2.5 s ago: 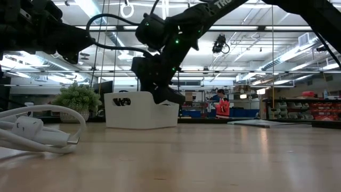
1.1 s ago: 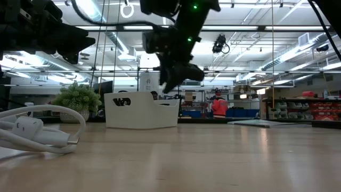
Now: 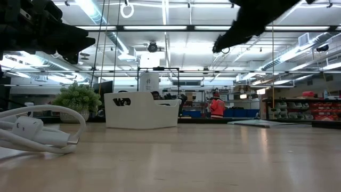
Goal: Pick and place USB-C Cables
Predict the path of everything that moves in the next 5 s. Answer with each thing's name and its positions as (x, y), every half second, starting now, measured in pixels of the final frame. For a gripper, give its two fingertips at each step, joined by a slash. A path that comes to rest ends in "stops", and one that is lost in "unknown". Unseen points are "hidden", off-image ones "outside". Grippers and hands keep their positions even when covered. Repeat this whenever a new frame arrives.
robot's left gripper: (94, 41)/(88, 34) (94, 41)/(88, 34) (94, 34)/(88, 23) (86, 43)/(78, 29) (50, 44)/(41, 22) (16, 42)/outside outside outside outside outside outside
robot's right gripper: (217, 45)/(216, 48) (243, 26)/(237, 33) (274, 12)/(262, 22) (291, 12)/(278, 22) (305, 13)/(290, 24) outside/(299, 6) (291, 6)/(284, 11) (271, 27)/(269, 28) stops

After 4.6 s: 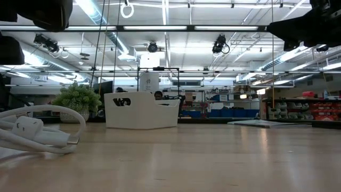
coiled white USB-C cable with charger: (24, 130) (21, 127) (22, 127) (40, 130) (40, 130) (39, 129) (50, 105) (88, 73) (136, 74) (143, 85) (140, 94)
robot's left gripper: outside outside outside (49, 60)/(49, 59) (48, 90)/(43, 77) (31, 137)/(17, 135) (32, 135)/(27, 134) (130, 55)/(132, 53) (150, 73)/(152, 74) (145, 92)/(149, 92) (148, 85)/(156, 84)

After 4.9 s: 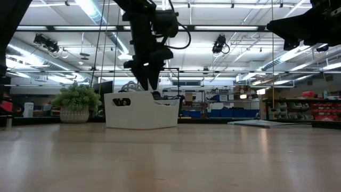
robot's left gripper: (146, 89)/(154, 89) (145, 91)/(150, 90) (148, 78)/(150, 78) (132, 72)/(134, 72) (131, 60)/(133, 57) (119, 61)/(120, 58) (111, 58)/(111, 54) (103, 45)/(104, 43) (94, 42)/(94, 42) (91, 38)/(91, 38) (91, 37)/(91, 37)

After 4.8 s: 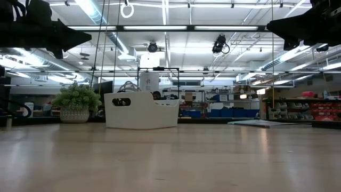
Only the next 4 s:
robot's right gripper: (269, 25)/(267, 26) (271, 57)/(268, 57) (271, 62)/(269, 62) (272, 52)/(269, 53) stops

